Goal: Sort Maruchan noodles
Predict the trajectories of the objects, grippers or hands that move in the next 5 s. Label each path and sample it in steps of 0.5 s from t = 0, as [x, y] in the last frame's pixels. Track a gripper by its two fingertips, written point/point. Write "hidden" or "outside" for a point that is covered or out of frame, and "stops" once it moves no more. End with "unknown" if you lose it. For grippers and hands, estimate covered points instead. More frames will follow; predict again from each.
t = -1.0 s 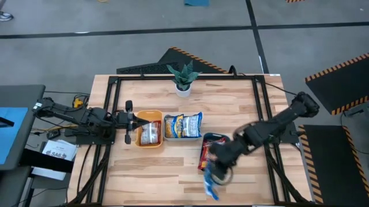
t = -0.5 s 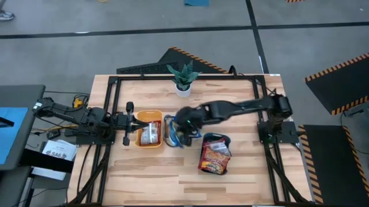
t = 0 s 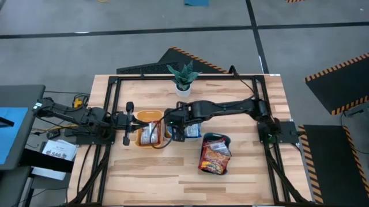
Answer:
robot's right gripper: [175, 124]/[175, 124] [172, 124]/[172, 121] [197, 121]/[199, 114] [214, 123]/[218, 117] [212, 128]/[214, 124] [213, 126]/[213, 126] [217, 126]/[217, 126] [219, 119]/[219, 119] [223, 120]/[223, 119] [223, 122]/[223, 121] [227, 124]/[227, 123]

